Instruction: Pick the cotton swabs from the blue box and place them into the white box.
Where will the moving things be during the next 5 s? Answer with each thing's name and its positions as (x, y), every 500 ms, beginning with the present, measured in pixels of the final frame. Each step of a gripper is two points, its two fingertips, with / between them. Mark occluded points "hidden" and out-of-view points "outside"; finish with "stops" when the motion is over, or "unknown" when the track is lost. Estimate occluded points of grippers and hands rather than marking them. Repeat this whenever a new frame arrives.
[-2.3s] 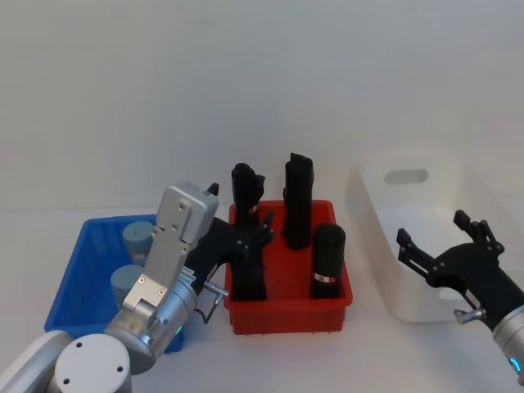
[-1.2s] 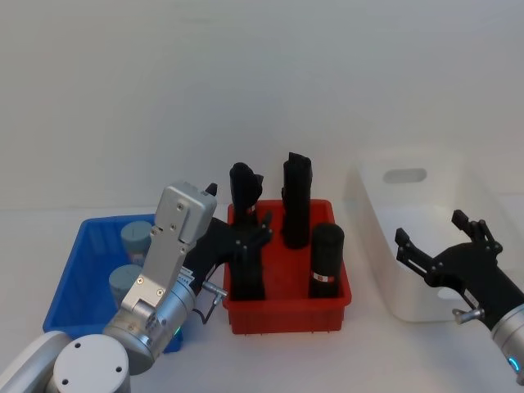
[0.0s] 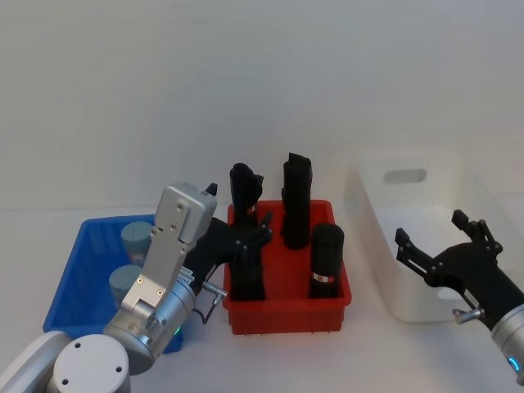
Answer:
robot's right gripper: (401, 237)/(455, 219) (401, 237)/(455, 219) (396, 239)/(448, 218) (392, 246)/(439, 222) (359, 253)/(404, 226) (332, 257)/(377, 229) (312, 263)/(356, 236) (305, 263)/(350, 239) (302, 264)/(345, 242) (310, 259)/(334, 247) (312, 256)/(331, 247)

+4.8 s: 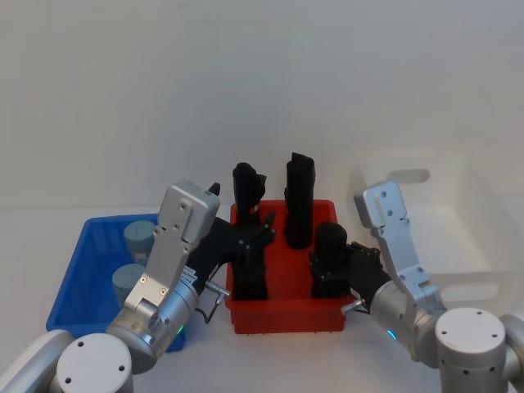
black folded umbrella with red label: (328, 263) (324, 240) (332, 181) (387, 123) (450, 124) (463, 158) (480, 260) (486, 261) stops
robot's left gripper: (215, 194)/(267, 220) (215, 194)/(267, 220) (215, 194)/(267, 220) (215, 194)/(267, 220) (215, 194)/(267, 220) (215, 194)/(267, 220) (215, 194)/(267, 220) (206, 186)/(259, 212) (176, 176)/(228, 202) (146, 203)/(195, 224) (120, 238)/(167, 256)
robot's right gripper: (312, 258)/(332, 248) (309, 234)/(327, 227) (320, 163)/(339, 157) (378, 99)/(401, 94) (444, 111)/(468, 106) (452, 142)/(476, 137) (441, 153)/(491, 142) (437, 157)/(497, 144) stops

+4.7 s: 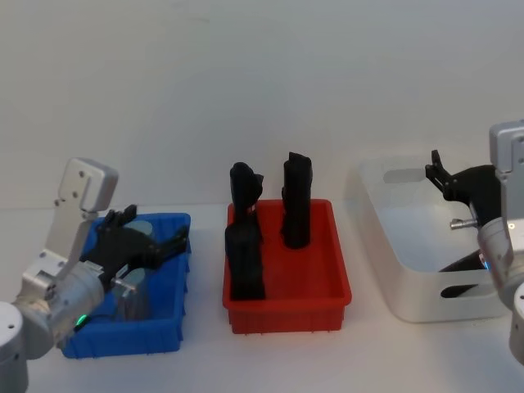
cotton swab jar with blue lid: (131, 294) (131, 294) (131, 294) (131, 294) (131, 294) (131, 293) (130, 292) (129, 291) (127, 291) (125, 286) (123, 253)
robot's left gripper: (133, 217)/(182, 237) (114, 244)/(161, 262) (106, 249)/(152, 267) (103, 259)/(148, 276) (103, 268)/(147, 283) (104, 271)/(149, 286) (105, 273)/(149, 288) (113, 275)/(142, 285) (113, 275)/(142, 285) (112, 271)/(142, 281) (108, 235)/(139, 246)

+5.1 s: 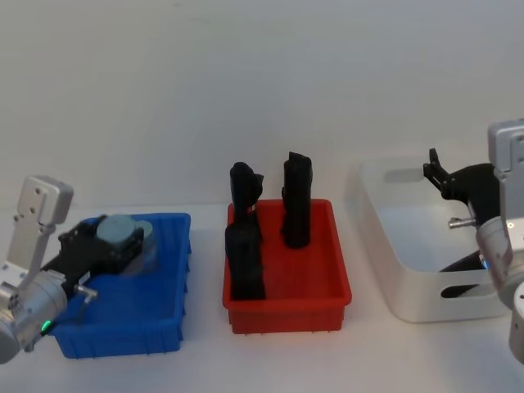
cotton swab jar with blue lid: (122, 245) (128, 178) (155, 125) (191, 103) (218, 99) (239, 106) (252, 114) (262, 117) (272, 123) (280, 131) (287, 136)
robot's left gripper: (106, 224)/(138, 236) (104, 160)/(139, 174) (138, 97)/(173, 114) (174, 79)/(208, 98) (198, 77)/(232, 97) (223, 83)/(256, 103) (237, 92)/(269, 112) (247, 94)/(279, 115) (257, 99)/(289, 120) (266, 109)/(297, 129) (272, 114)/(303, 134)
robot's right gripper: (434, 156)/(493, 143) (406, 154)/(463, 135) (372, 158)/(425, 133) (360, 159)/(413, 133) (323, 164)/(374, 131) (295, 162)/(346, 125) (287, 160)/(338, 122) (274, 172)/(322, 132) (270, 174)/(317, 133) (271, 170)/(318, 130) (273, 167)/(321, 128)

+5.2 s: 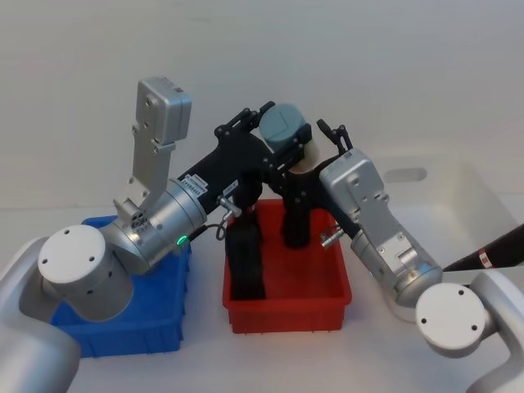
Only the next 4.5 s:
cotton swab jar with blue lid: (289, 138) (296, 139) (297, 140) (296, 140) (321, 130) (370, 129) (423, 141) (448, 141) (446, 200) (444, 242)
robot's left gripper: (274, 114)/(305, 135) (278, 116)/(310, 136) (280, 116)/(311, 137) (275, 113)/(317, 142) stops
robot's right gripper: (274, 166)/(321, 127) (276, 161)/(318, 128) (282, 156)/(312, 133) (283, 156)/(312, 132) (303, 147)/(334, 126) (353, 141)/(387, 127) (409, 157)/(443, 147) (432, 160)/(464, 149) (420, 147)/(459, 125) (411, 139)/(453, 108)

